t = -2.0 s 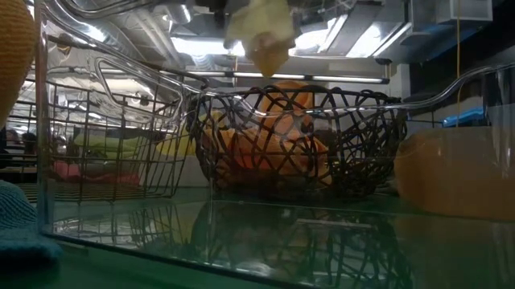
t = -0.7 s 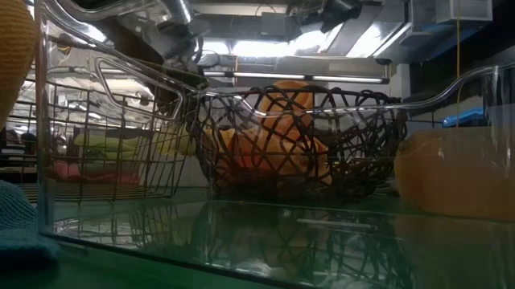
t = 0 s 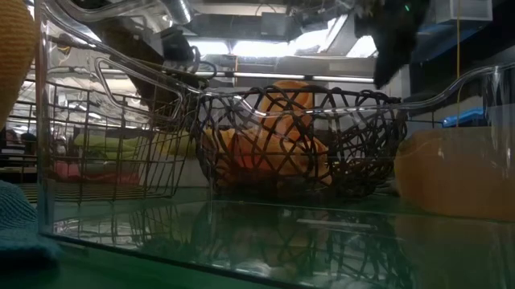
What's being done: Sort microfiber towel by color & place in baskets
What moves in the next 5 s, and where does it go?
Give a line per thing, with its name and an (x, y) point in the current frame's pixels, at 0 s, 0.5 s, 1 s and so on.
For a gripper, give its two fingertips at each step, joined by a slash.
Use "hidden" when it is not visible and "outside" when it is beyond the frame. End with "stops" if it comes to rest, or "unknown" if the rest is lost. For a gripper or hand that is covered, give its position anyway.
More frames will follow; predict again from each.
pink towel: hidden hidden hidden hidden hidden hidden (447, 149) (404, 108) (388, 80) (417, 70) (461, 78)
left gripper: (159, 119)/(193, 122) (169, 120)/(196, 124) (186, 127)/(197, 128) (191, 126)/(198, 126) stops
right gripper: (377, 88)/(389, 80) (410, 140)/(439, 140) (414, 154)/(445, 154) (412, 165)/(441, 165) (416, 170)/(434, 170) (424, 159)/(432, 159) (431, 132)/(439, 132) (400, 58)/(409, 56) outside outside outside

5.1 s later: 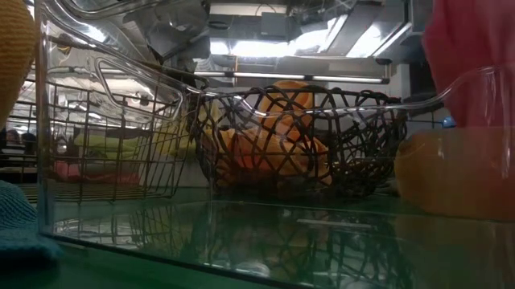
pink towel: (475, 84) (476, 127) (485, 157) (487, 163) stops
green towel: (109, 147) (109, 147) (109, 147) (109, 147) (109, 147) (110, 147) (113, 148) (134, 98) (154, 48) (132, 24) (96, 55)
left gripper: (192, 124)/(198, 124) (180, 115)/(190, 114) (161, 99)/(178, 96) (146, 101)/(161, 96) (132, 122)/(147, 123) (129, 136)/(141, 138) (129, 148)/(137, 148) (133, 76)/(142, 75) (137, 4)/(146, 2) outside outside
right gripper: outside (476, 29)/(493, 25) (485, 62)/(510, 54) (484, 68)/(512, 63) (486, 70)/(513, 66) outside outside outside outside outside outside

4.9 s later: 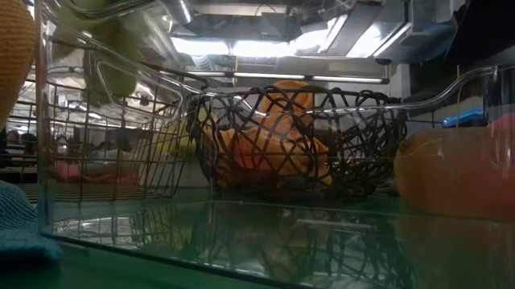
green towel: (97, 40) (95, 116) (71, 165) (71, 165) (71, 165) (71, 165) (71, 165) (71, 165) (71, 165) (71, 165) (85, 164)
gray towel: (106, 166) (106, 166) hidden hidden hidden hidden hidden (121, 151) (130, 100) (151, 57) (164, 50)
metal wire basket: (89, 136) (89, 136) (89, 136) (89, 136) (89, 136) (89, 136) (89, 136) (89, 136) (89, 136) (89, 136) (92, 127)
left gripper: outside (90, 29)/(101, 27) (85, 71)/(121, 60) (93, 82)/(133, 87) (105, 117)/(125, 122) (111, 152)/(125, 155) (121, 157)/(129, 157) (119, 136)/(126, 136) (121, 47)/(130, 47) outside outside

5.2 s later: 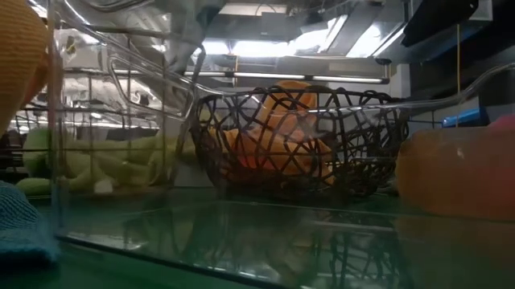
green towel: (95, 163) (95, 165) (95, 166) (95, 166) (95, 166) (85, 166) (79, 165) stops
gray towel: (167, 56) (148, 56) (128, 61) (104, 82) (91, 89) (79, 102) (72, 108) (77, 111) (85, 128) (85, 140) (85, 140)
metal wire basket: (95, 120) (94, 123) (93, 125) (93, 125) (93, 125) (95, 130) stops
left gripper: outside outside outside (88, 16)/(97, 16) (75, 23)/(85, 23) (63, 29)/(73, 29) (60, 36)/(70, 36) (70, 48)/(79, 48) (85, 82)/(95, 81) (89, 99)/(106, 103) (92, 92)/(114, 106)

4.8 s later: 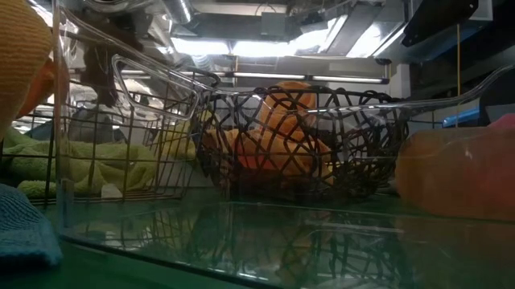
green towel: (79, 165) (79, 165) (79, 165) (79, 165) (79, 165) (79, 165) (79, 165) (79, 165) (75, 165) (67, 163) (60, 162)
metal wire basket: (97, 133) (97, 133) (97, 133) (97, 133) (97, 133) (97, 133) (97, 133) (97, 133) (90, 128) (79, 120) (68, 112)
left gripper: (87, 92)/(111, 108) (101, 92)/(119, 103) (93, 100)/(108, 108) (84, 125)/(93, 127) (92, 138)/(100, 138) (97, 141)/(105, 141) (90, 139)/(98, 139) (84, 137)/(93, 137) (85, 139)/(96, 139) (87, 144)/(102, 144) (90, 149)/(109, 149)

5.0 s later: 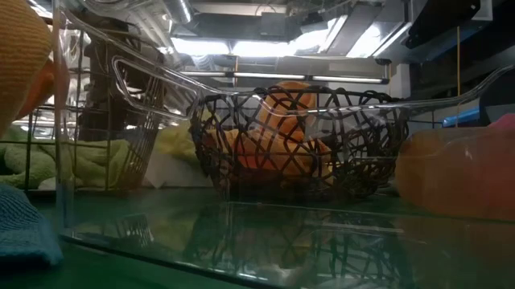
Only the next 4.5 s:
green towel: (60, 162) (58, 159) (66, 165) (65, 165) (64, 162) (61, 152) (60, 150) (60, 155) (58, 160) (58, 161)
metal wire basket: (68, 112) (66, 108) (68, 120) (68, 120) (69, 116) (70, 100) (71, 96) (67, 103) (66, 111) (66, 112)
left gripper: (90, 149)/(109, 149) (89, 146)/(107, 146) (105, 146)/(117, 146) (93, 147)/(108, 147) (84, 145)/(101, 145) (81, 130)/(101, 130) (80, 127)/(101, 127) (84, 135)/(104, 133) (94, 138)/(107, 137) (103, 126)/(114, 130)

